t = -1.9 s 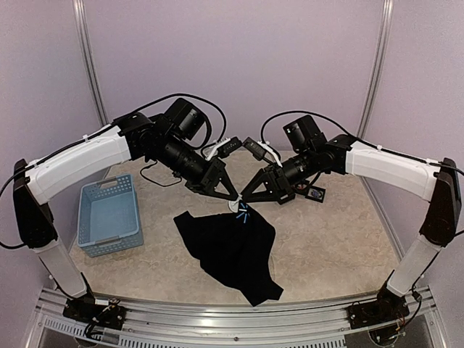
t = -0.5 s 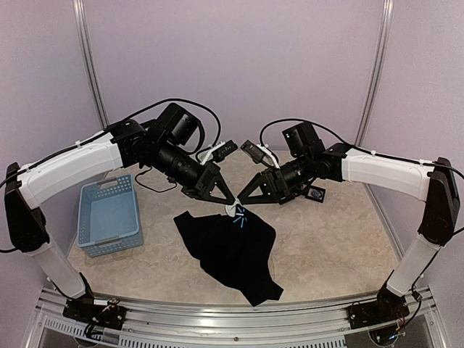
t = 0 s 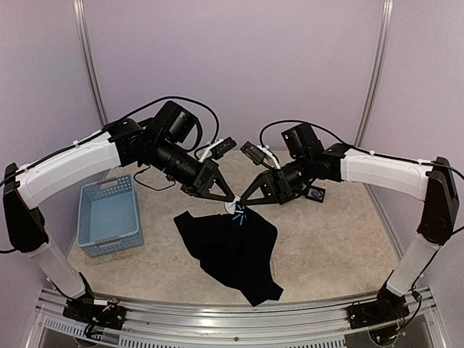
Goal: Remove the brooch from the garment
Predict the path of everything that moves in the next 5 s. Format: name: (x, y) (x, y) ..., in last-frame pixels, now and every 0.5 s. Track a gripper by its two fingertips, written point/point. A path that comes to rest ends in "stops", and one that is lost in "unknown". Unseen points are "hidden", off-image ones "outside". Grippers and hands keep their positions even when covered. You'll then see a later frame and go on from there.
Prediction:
round brooch: (231, 206) (232, 199) (237, 176) (241, 157) (241, 149) (242, 153) (251, 165) (260, 176) (265, 185) stops
black garment with blue print: (233, 249) (233, 247) (236, 239) (239, 232) (240, 228) (240, 230) (241, 235) (242, 240) stops
robot's left gripper: (233, 199)/(233, 199) (231, 196)/(235, 196) (215, 171)/(230, 167) (231, 160)/(242, 152) (238, 164)/(244, 160) (241, 163)/(243, 162) (243, 168)/(243, 168) (260, 190)/(261, 190) (264, 198)/(265, 197) stops
robot's right gripper: (242, 202)/(241, 202) (241, 200)/(241, 200) (248, 176)/(248, 176) (250, 158)/(250, 158) (250, 151)/(250, 151) (247, 155)/(247, 155) (249, 159)/(249, 159) (266, 168)/(266, 164) (270, 182)/(267, 180) (268, 185)/(267, 185) (267, 187)/(267, 186)

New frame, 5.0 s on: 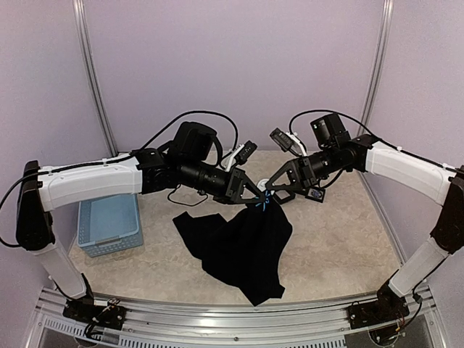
round brooch: (265, 187) (262, 190) (259, 190) (256, 192) (255, 192) (258, 186) stops
robot's left gripper: (264, 199)/(265, 199) (261, 203)/(262, 203) (261, 202)/(262, 202) (254, 204)/(255, 204) (254, 203)/(255, 203) (257, 198)/(258, 197) (258, 198)/(259, 197) (258, 198)/(259, 198) (260, 199)/(260, 199) (256, 199)/(264, 197) (257, 201)/(257, 201)
robot's right gripper: (267, 187)/(267, 186) (264, 190)/(264, 190) (262, 190)/(263, 189) (267, 180)/(267, 177) (271, 178)/(271, 176) (267, 190)/(267, 190) (267, 183)/(266, 183) (267, 179)/(265, 180) (266, 185)/(265, 185) stops

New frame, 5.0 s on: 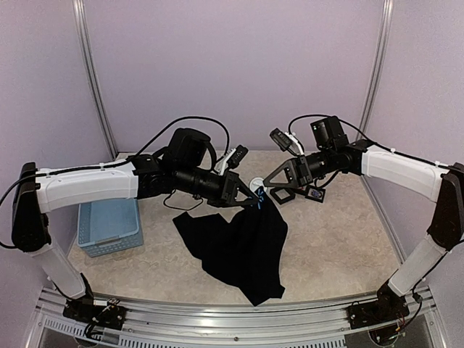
round brooch: (258, 186) (260, 190) (269, 164) (271, 159) (270, 149) (269, 138) (266, 139) (264, 143) (264, 145) (266, 152) (266, 154)
black garment with blue print: (240, 244) (237, 243) (230, 222) (216, 213) (213, 211) stops
robot's left gripper: (257, 201)/(257, 201) (242, 198)/(242, 198) (217, 153)/(218, 153) (188, 153)/(202, 148) (205, 140)/(224, 130) (254, 151)/(262, 147) (259, 146)/(261, 145) (259, 147)/(260, 147) (260, 149)/(260, 149) (262, 158)/(263, 157) (262, 158)/(263, 158)
robot's right gripper: (264, 184)/(264, 184) (266, 188)/(266, 188) (276, 162)/(276, 162) (279, 157)/(279, 157) (278, 147)/(278, 147) (277, 133)/(277, 134) (272, 141)/(272, 141) (272, 149)/(268, 150) (271, 158)/(267, 158) (268, 158)/(265, 158) (266, 159)/(265, 159)

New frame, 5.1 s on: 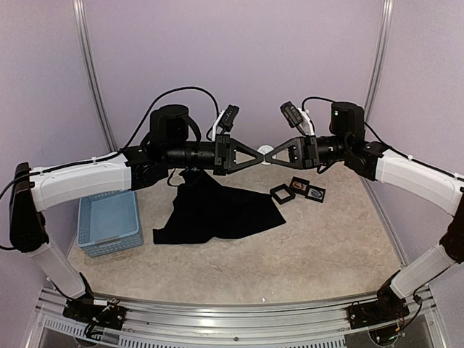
robot's right gripper: (265, 159)/(265, 159) (264, 159)/(263, 159) (263, 160)/(263, 160) (262, 158)/(263, 159) (265, 158)/(265, 158) (266, 157)/(266, 157) (272, 143)/(271, 144) (270, 151)/(269, 152) stops

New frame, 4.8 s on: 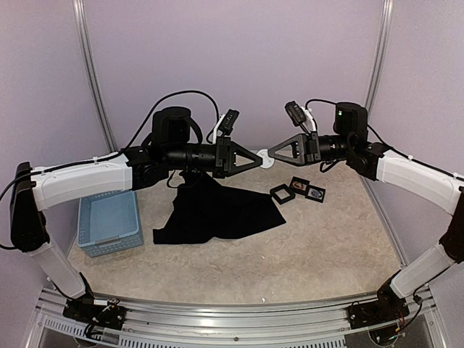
round brooch: (265, 158) (266, 157) (272, 151) hidden hidden hidden (282, 193) stops
robot's left gripper: (261, 162)/(261, 162) (259, 161)/(262, 159) (223, 164)/(245, 157) (157, 169)/(181, 158) (140, 184)/(165, 173) (136, 190)/(160, 177) (138, 191)/(162, 179) (135, 187)/(159, 177) (110, 182)/(132, 171) (91, 184)/(114, 173) (86, 199)/(109, 188)
robot's right gripper: (269, 154)/(268, 154) (268, 153)/(268, 153) (281, 147)/(281, 147) (289, 168)/(290, 168) (286, 173)/(286, 173) (286, 182)/(287, 182) (283, 185)/(285, 184) (273, 186)/(286, 179) (298, 179)/(316, 176) (339, 177)/(358, 178) (342, 184)/(362, 183)

